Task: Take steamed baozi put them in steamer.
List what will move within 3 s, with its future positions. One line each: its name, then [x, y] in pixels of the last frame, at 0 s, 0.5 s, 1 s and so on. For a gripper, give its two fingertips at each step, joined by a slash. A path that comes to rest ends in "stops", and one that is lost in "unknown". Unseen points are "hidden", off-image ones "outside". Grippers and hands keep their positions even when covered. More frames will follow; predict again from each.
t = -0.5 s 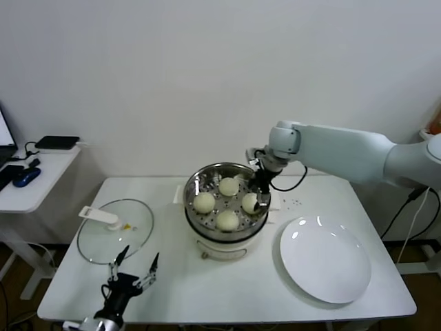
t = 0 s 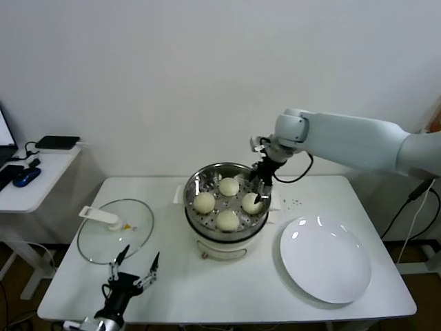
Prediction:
robot's left gripper: [129, 244]/[158, 250] [127, 237]/[157, 244] [130, 238]/[160, 245] [130, 242]/[161, 248] [129, 240]/[160, 245] [118, 236]/[149, 239] [114, 236]/[145, 237]
robot's right gripper: [251, 182]/[255, 203] [267, 166]/[270, 189] [280, 152]/[276, 176] [289, 143]/[274, 164] [315, 159]/[289, 170] [328, 209]/[300, 212] [331, 234]/[303, 235]

